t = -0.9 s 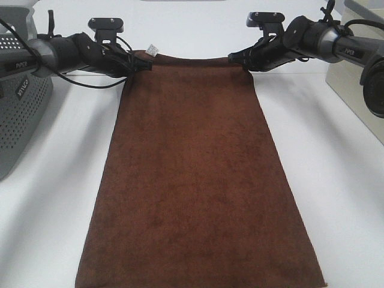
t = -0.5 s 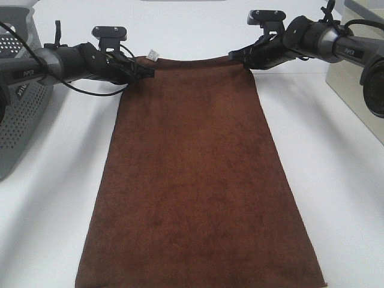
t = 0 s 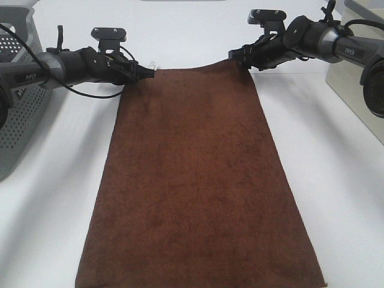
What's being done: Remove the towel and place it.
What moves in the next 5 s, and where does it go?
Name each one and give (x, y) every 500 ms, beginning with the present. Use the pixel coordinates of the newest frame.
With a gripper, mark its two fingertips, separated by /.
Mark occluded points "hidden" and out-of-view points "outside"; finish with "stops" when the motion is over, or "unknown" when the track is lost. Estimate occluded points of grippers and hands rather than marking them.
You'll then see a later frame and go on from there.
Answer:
left gripper: (154, 72)/(153, 76) (153, 67)/(145, 76) (142, 54)/(126, 55) (109, 22)/(60, 19) outside outside outside outside outside outside outside
right gripper: (229, 54)/(232, 58) (235, 66)/(246, 68) (242, 46)/(274, 44) outside outside outside outside outside outside outside outside

